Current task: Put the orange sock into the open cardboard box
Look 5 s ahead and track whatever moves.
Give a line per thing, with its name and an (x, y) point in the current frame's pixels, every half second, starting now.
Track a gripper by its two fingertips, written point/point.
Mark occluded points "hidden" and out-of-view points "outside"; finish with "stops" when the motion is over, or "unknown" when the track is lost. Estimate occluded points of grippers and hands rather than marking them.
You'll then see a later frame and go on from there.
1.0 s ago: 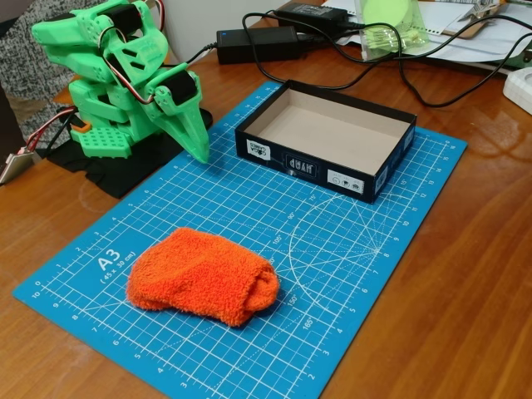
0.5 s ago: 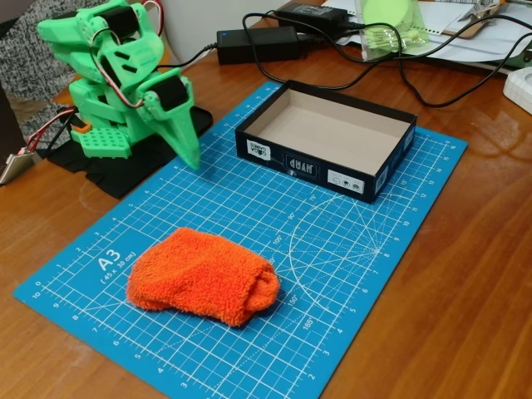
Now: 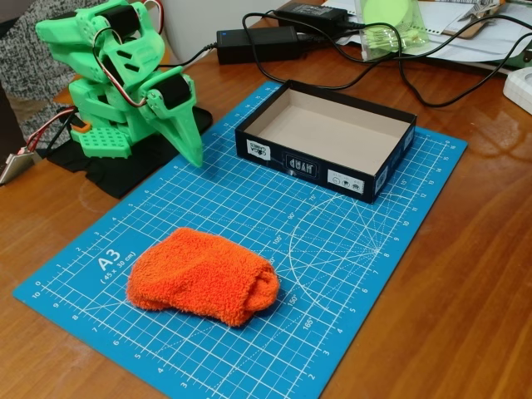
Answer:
orange sock: (202, 276) (202, 276) (202, 276) (202, 276) (199, 284) (191, 305) (207, 233) (276, 79) (310, 34) (316, 57) (319, 88)
gripper: (200, 164)/(200, 164) (199, 95)/(202, 92) (167, 156)/(238, 133) (178, 266)/(247, 236) (189, 282)/(246, 246) (173, 335)/(224, 307) (195, 277)/(198, 275) (284, 95)/(287, 93) (317, 39)/(319, 37) (329, 75)/(332, 74) (315, 105)/(318, 103)

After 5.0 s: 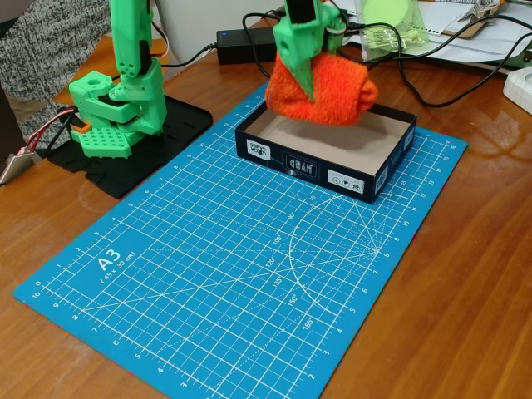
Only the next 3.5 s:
orange sock: (319, 88) (315, 113) stops
gripper: (315, 105)/(318, 103) (301, 120)/(343, 96) (333, 43)/(374, 15) outside (239, 139)/(240, 139) (223, 144)/(223, 144) (215, 152)/(215, 152) (209, 162)/(210, 162)

